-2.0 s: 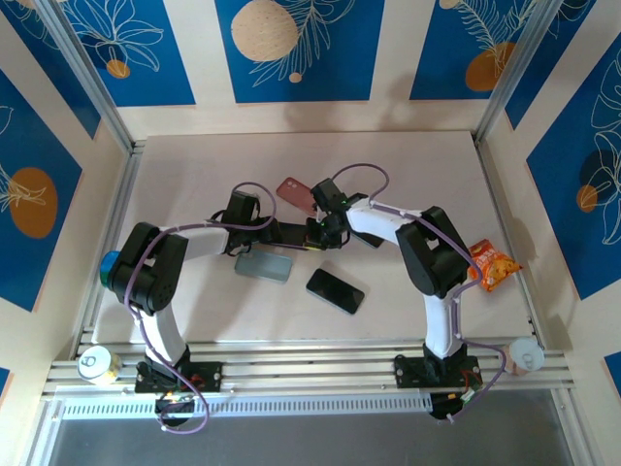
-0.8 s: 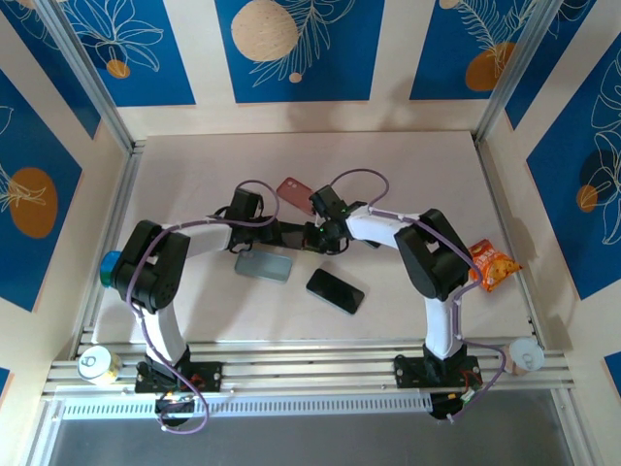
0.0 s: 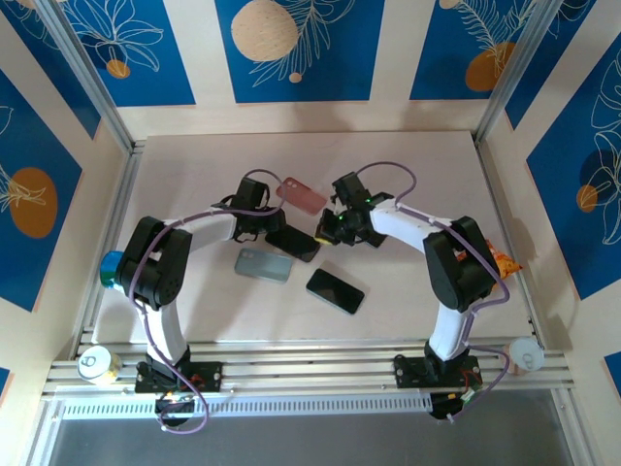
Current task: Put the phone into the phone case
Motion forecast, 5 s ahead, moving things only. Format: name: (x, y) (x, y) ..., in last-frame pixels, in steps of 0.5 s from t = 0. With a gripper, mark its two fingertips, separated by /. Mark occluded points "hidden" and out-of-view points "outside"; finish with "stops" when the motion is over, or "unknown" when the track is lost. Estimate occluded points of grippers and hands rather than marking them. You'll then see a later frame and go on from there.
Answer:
robot's right gripper: (318, 238)/(319, 238) (327, 232)/(327, 232) (326, 237)/(326, 237) (321, 243)/(321, 243) (320, 243)/(320, 243) (321, 240)/(321, 240) (320, 241)/(320, 241) (313, 245)/(313, 245) (309, 246)/(309, 246) (314, 244)/(314, 244) (317, 244)/(317, 244)

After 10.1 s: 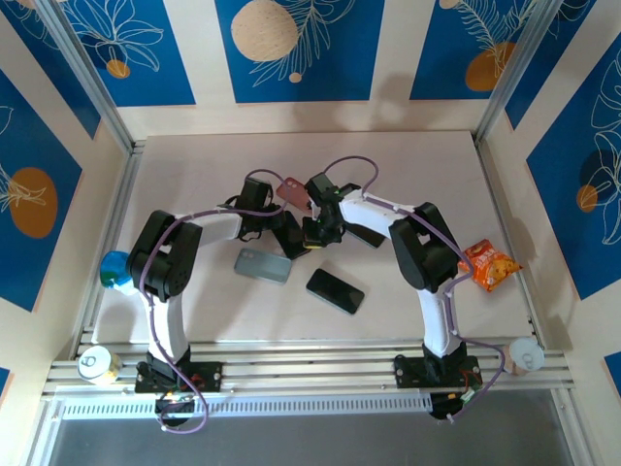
robot's right gripper: (309, 248)/(309, 248) (307, 251)/(308, 251) (307, 252)/(307, 252) (307, 248)/(307, 248) (311, 232)/(311, 232) (310, 244)/(310, 244) stops

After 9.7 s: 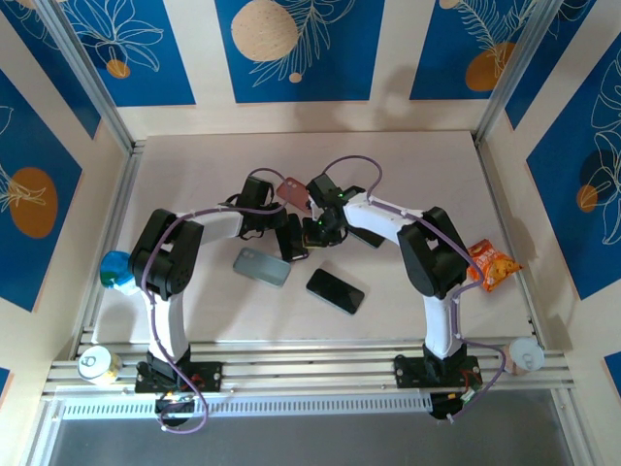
black smartphone: (289, 237) (289, 237) (290, 237) (290, 237) (290, 237) (290, 237) (288, 237) (283, 237) (278, 237) (267, 234) (262, 232)
black phone case: (292, 238) (292, 238) (292, 238) (292, 238) (292, 238) (292, 238) (290, 238) (285, 238) (279, 238) (268, 235) (263, 233)
robot's left gripper: (280, 221)/(285, 220) (280, 221)/(285, 220) (279, 222)/(284, 221) (279, 223)/(284, 222) (280, 222)/(284, 221) (279, 222)/(283, 221) (279, 222)/(283, 221) (279, 221)/(282, 220) (273, 225)/(277, 224) (248, 212)/(253, 211) (243, 220)/(247, 217)
robot's right gripper: (309, 245)/(309, 245) (307, 249)/(307, 249) (307, 253)/(307, 253) (306, 254)/(306, 254) (306, 255)/(306, 255) (306, 256)/(306, 256) (305, 257)/(305, 257) (300, 258)/(301, 258) (294, 256)/(294, 256) (279, 250)/(279, 250) (273, 247)/(273, 247)

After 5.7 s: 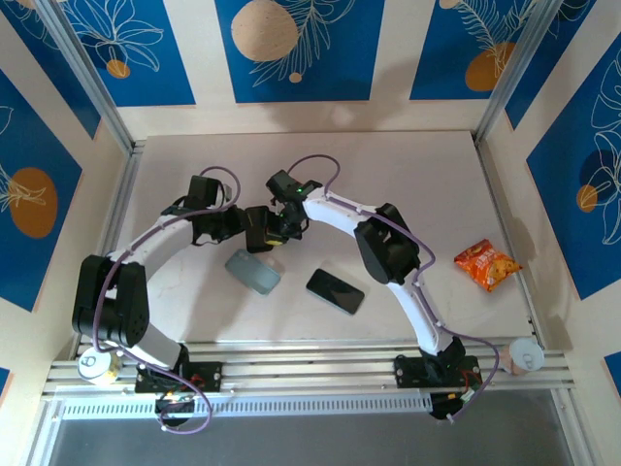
black smartphone: (258, 229) (251, 217) (244, 206) (244, 205) (244, 203) (240, 202) stops
black phone case: (259, 230) (252, 218) (244, 207) (244, 206) (244, 204) (241, 203) stops
black smartphone: hidden hidden hidden hidden (362, 227) (362, 227) (362, 227) (362, 227) (361, 228) (354, 232) (350, 234)
robot's right gripper: (270, 242)/(270, 242) (265, 221)/(265, 221) (256, 212)/(256, 213) (273, 182)/(274, 183) (306, 206)/(306, 206) (309, 206)/(309, 206) (331, 208)/(350, 210) (359, 207)/(384, 210) (356, 222)/(380, 227) (341, 240)/(367, 244) (334, 235)/(365, 231)

